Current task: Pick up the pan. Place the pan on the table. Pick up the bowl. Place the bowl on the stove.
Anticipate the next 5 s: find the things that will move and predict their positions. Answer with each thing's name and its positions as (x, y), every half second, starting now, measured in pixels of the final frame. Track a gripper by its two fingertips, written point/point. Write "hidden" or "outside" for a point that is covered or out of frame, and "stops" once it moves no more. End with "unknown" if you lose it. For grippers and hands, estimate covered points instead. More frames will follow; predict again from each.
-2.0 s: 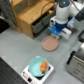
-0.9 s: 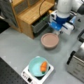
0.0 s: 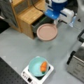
pink pan with white handle: (49, 31) (45, 29) (34, 29) (20, 31) (9, 36) (7, 41) (8, 47) (10, 52) (11, 54) (14, 55) (16, 56)
robot gripper: (59, 23)/(56, 21) (55, 20)/(52, 19) (45, 20)/(42, 19) (30, 22)/(27, 20) (19, 26)/(16, 24) (16, 32)/(14, 30) (18, 37)/(15, 35) (19, 42)/(17, 40) (21, 44)/(18, 43) (23, 46)/(20, 44) (25, 47)/(22, 45)

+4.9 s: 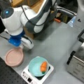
pink pan with white handle: (16, 56) (17, 56) (18, 56) (18, 56) (19, 57) (19, 57) stops
robot gripper: (25, 47)/(22, 45) (26, 47)/(23, 45) (26, 48)/(24, 46) (27, 48)/(24, 46) (29, 49)/(23, 45) (30, 49)/(21, 43) (30, 48)/(20, 41) (31, 44)/(21, 38) (33, 38)/(22, 32) (35, 32)/(24, 26) (42, 28)/(30, 22)

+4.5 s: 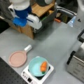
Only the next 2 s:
robot gripper: (35, 32)/(24, 26) (42, 28)/(30, 22) (49, 24)/(37, 18) (55, 22)/(43, 15) (58, 21)/(46, 15)

